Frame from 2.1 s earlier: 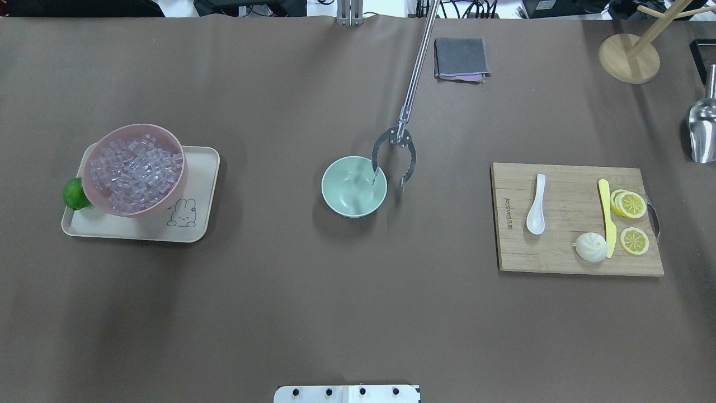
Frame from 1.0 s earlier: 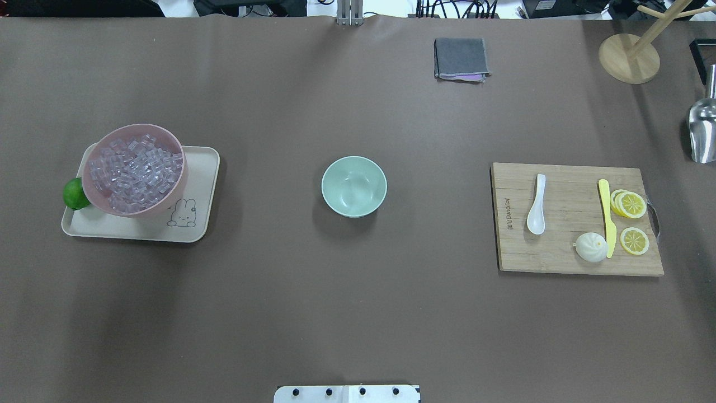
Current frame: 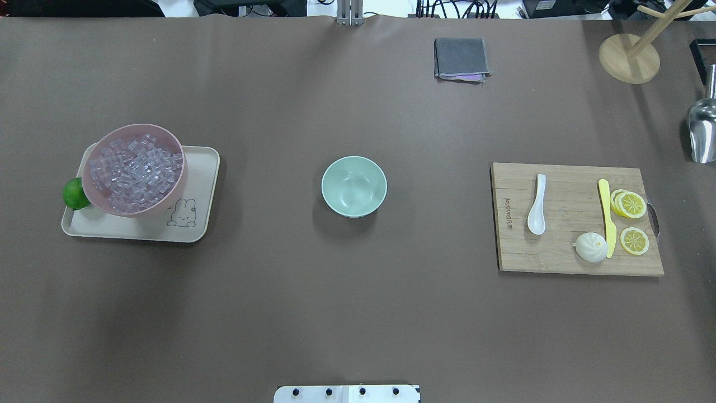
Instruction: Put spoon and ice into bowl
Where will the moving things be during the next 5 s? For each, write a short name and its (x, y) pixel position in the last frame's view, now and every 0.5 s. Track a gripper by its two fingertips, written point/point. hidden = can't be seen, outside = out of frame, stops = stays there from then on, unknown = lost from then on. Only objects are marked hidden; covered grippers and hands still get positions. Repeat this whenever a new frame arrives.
robot's left gripper: outside outside outside outside outside/(8, 117) (23, 128)/(67, 124) (59, 135)/(101, 130) (66, 134)/(108, 127) stops
robot's right gripper: outside outside outside outside (653, 143)/(690, 145) (600, 152)/(636, 154) (565, 172)/(599, 175) (540, 190)/(571, 193) (528, 201)/(554, 203) (523, 201)/(541, 202) (526, 197)/(533, 197)

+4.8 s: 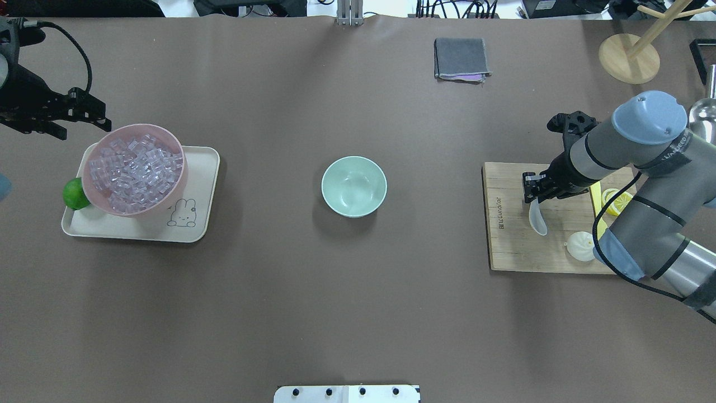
white ceramic spoon: (536, 208) (532, 203) (488, 183) (443, 181) (409, 180) (376, 179) (365, 178) (355, 176) stops
robot's left gripper: (65, 134)/(107, 127) (72, 142)/(113, 137) (91, 151)/(128, 152) (99, 165)/(136, 167) (104, 196)/(140, 197) (105, 206)/(140, 207) (107, 207)/(141, 208) (109, 207)/(141, 208) (112, 206)/(143, 207) (114, 206)/(143, 207) (119, 207)/(139, 208)
robot's right gripper: (527, 199)/(534, 200) (515, 186)/(523, 188) (482, 170)/(489, 172) (441, 166)/(448, 169) (409, 165)/(417, 168) (377, 162)/(385, 165) (365, 155)/(372, 159) (361, 151)/(368, 155) (352, 135)/(380, 150) (396, 121)/(437, 140) (439, 115)/(480, 135)

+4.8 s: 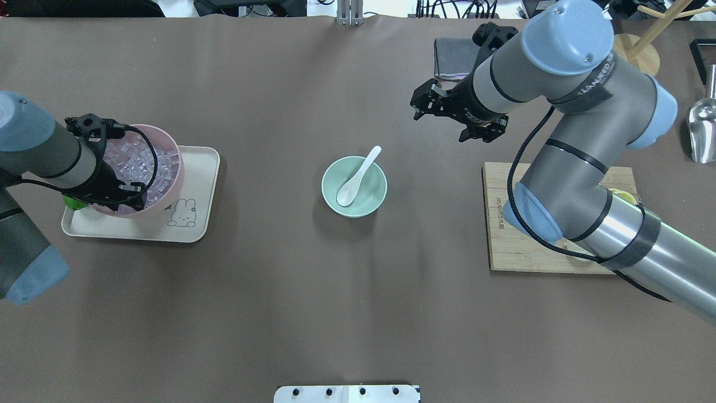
clear ice cube: hidden hidden hidden (159, 178) (236, 156) (306, 165) (341, 184) (346, 201) stops
robot's left gripper: (116, 206)/(141, 207) (124, 206)/(135, 207) (126, 203)/(137, 203) (152, 169)/(164, 169) (229, 150)/(240, 149) (314, 157)/(325, 155) (332, 169)/(348, 167) (269, 158)/(313, 157) (144, 124)/(190, 135) (4, 97)/(49, 112) outside
robot's right gripper: (422, 117)/(464, 136) (468, 107)/(510, 128) (480, 102)/(522, 123) (549, 93)/(592, 110) (658, 117)/(700, 125) (700, 137)/outside (702, 137)/outside (703, 140)/outside (712, 145)/outside outside outside

